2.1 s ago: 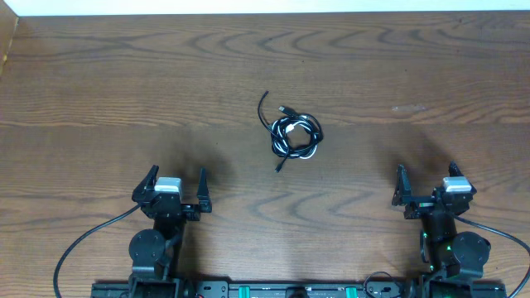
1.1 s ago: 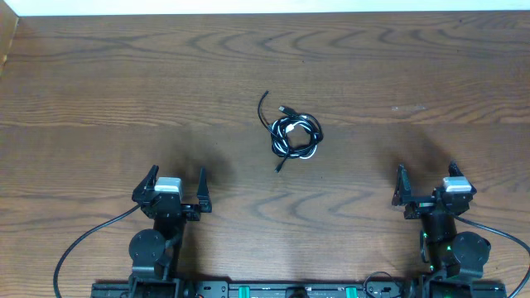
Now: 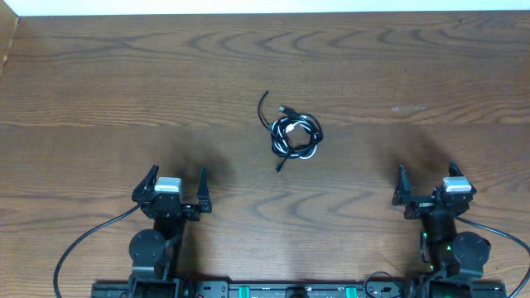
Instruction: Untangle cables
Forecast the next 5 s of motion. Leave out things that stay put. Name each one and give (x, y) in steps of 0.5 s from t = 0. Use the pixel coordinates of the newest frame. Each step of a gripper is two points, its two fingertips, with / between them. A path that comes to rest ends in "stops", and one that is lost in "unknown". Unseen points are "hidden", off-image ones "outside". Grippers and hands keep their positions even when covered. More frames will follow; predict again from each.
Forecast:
robot's left gripper: (160, 166)/(205, 170) (158, 161)/(204, 167) (155, 158)/(203, 164) (155, 158)/(203, 164) (156, 156)/(203, 162) (164, 149)/(207, 151) (191, 153)/(229, 157) (201, 169)/(235, 167) (208, 173)/(240, 170) (217, 153)/(243, 150) (215, 151)/(244, 140)

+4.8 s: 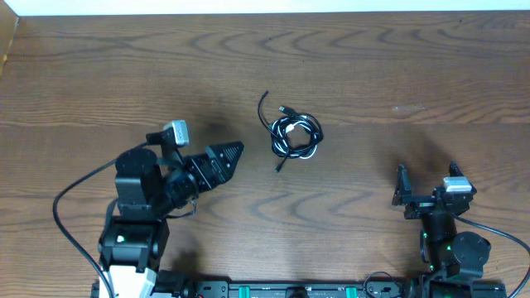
robot's left gripper: (218, 153)/(243, 146) (217, 150)/(254, 139) (226, 138)/(270, 130) (237, 137)/(279, 131) (249, 134)/(290, 127) (259, 141)/(297, 137) (262, 144)/(299, 140) (263, 141)/(299, 137) (268, 142)/(291, 139) (272, 140)/(286, 139) (277, 139)/(280, 139)

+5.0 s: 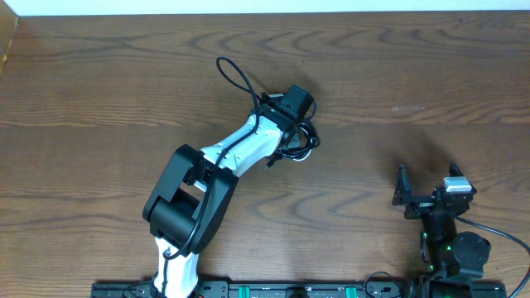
black cable: (293, 137) (294, 131) (289, 137) (306, 152) (302, 155) (306, 157) (316, 160) (333, 169) (348, 176) (350, 178) (345, 177)
white cable: (294, 141) (295, 135) (290, 142) (306, 157) (304, 158) (309, 160) (319, 163) (336, 171) (351, 179) (352, 181) (346, 180)
robot's left gripper: (277, 139)/(280, 139) (277, 132)/(279, 132) (269, 136)/(271, 136) (285, 148)/(288, 148) (281, 159)/(283, 158) (286, 164)/(288, 162) (302, 167)/(304, 166) (321, 170)/(323, 169) (332, 179)/(334, 178) (337, 177)/(340, 177) (327, 165)/(329, 165)
robot's right gripper: (401, 167)/(449, 165) (401, 167)/(449, 165) (401, 167)/(449, 165) (401, 167)/(448, 165) (388, 169)/(403, 172) (380, 175)/(383, 180) (365, 181)/(368, 190) (355, 179)/(359, 193) (356, 181)/(358, 189) (356, 182)/(357, 182) (349, 188)/(350, 187)

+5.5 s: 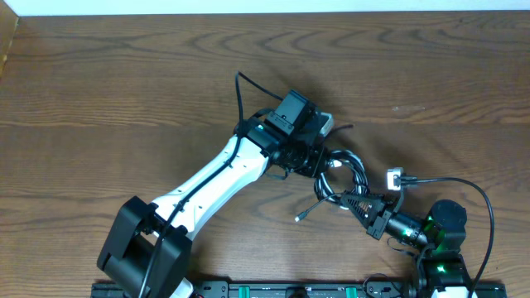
black cable: (340, 176) (321, 166) (310, 150) (313, 147) (326, 154) (342, 172) (349, 186) (348, 184) (347, 183) (349, 182) (353, 181)
white cable: (340, 180) (323, 169) (312, 151) (316, 148) (327, 154) (344, 173) (352, 192) (350, 190) (348, 188) (349, 187) (352, 187)
robot's left gripper: (327, 166)/(328, 167) (311, 164)/(313, 164) (286, 144)/(288, 144) (291, 147)/(293, 146) (306, 154)/(308, 153) (325, 170)/(327, 169) (342, 184)/(343, 184) (348, 182)/(349, 182) (347, 175)/(348, 175) (348, 168)/(350, 168) (355, 175)/(356, 175)
robot's right gripper: (343, 196)/(343, 196) (339, 204)/(342, 201) (344, 195)/(350, 195) (349, 183)/(352, 184) (343, 180)/(345, 181) (345, 175)/(348, 178) (347, 174)/(351, 178) (348, 174)/(352, 177) (349, 175)/(354, 182) (350, 173)/(352, 182) (356, 170)/(356, 179)

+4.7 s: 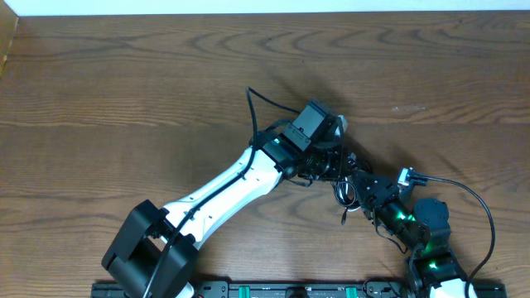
black cable: (350, 181) (354, 181) (357, 184) (355, 184) (342, 175) (341, 174) (347, 177) (352, 179) (351, 178) (350, 178) (343, 179)
white cable: (349, 187) (354, 186) (357, 188) (355, 185) (344, 174) (342, 174) (347, 180) (351, 183) (350, 181) (350, 179) (344, 182)
robot's left gripper: (352, 173)/(354, 173) (359, 177)/(361, 177) (363, 182)/(365, 182) (361, 178)/(362, 178) (345, 163)/(346, 163) (341, 163)/(342, 163) (349, 167)/(350, 166) (357, 162)/(359, 162) (361, 164)/(363, 163) (361, 159)/(362, 159) (308, 161)/(338, 160)
robot's right gripper: (352, 172)/(353, 182) (359, 168)/(359, 177) (361, 167)/(360, 171) (358, 173)/(358, 173) (359, 171)/(359, 171) (357, 172)/(359, 178) (356, 172)/(357, 180) (357, 169)/(356, 178) (361, 167)/(360, 174) (358, 182)/(365, 190) (354, 190)/(364, 199)

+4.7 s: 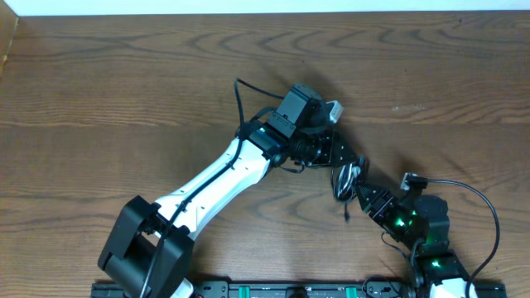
black cable: (349, 178) (339, 180) (336, 182) (338, 183) (342, 182) (318, 174) (298, 166) (289, 162) (290, 162) (289, 164) (297, 162)
white cable: (349, 178) (340, 185) (338, 188) (340, 189) (341, 189) (315, 178) (295, 169) (289, 165) (290, 166) (289, 168) (299, 166)
robot's left gripper: (346, 159)/(358, 159) (290, 162)/(323, 160) (290, 189)/(323, 180) (305, 208)/(330, 179) (322, 213)/(336, 194) (319, 189)/(321, 189) (251, 137)/(276, 156) (245, 160)/(281, 160) (257, 195)/(287, 176) (264, 185)/(270, 180) (271, 175)/(274, 174)
robot's right gripper: (357, 185)/(365, 193) (353, 191)/(364, 199) (362, 181)/(376, 189) (390, 171)/(410, 183) (390, 179)/(411, 191) (389, 181)/(411, 193) (389, 181)/(411, 194) (388, 180)/(412, 194) (390, 182)/(416, 197) (393, 183)/(418, 199) (389, 188)/(411, 202)

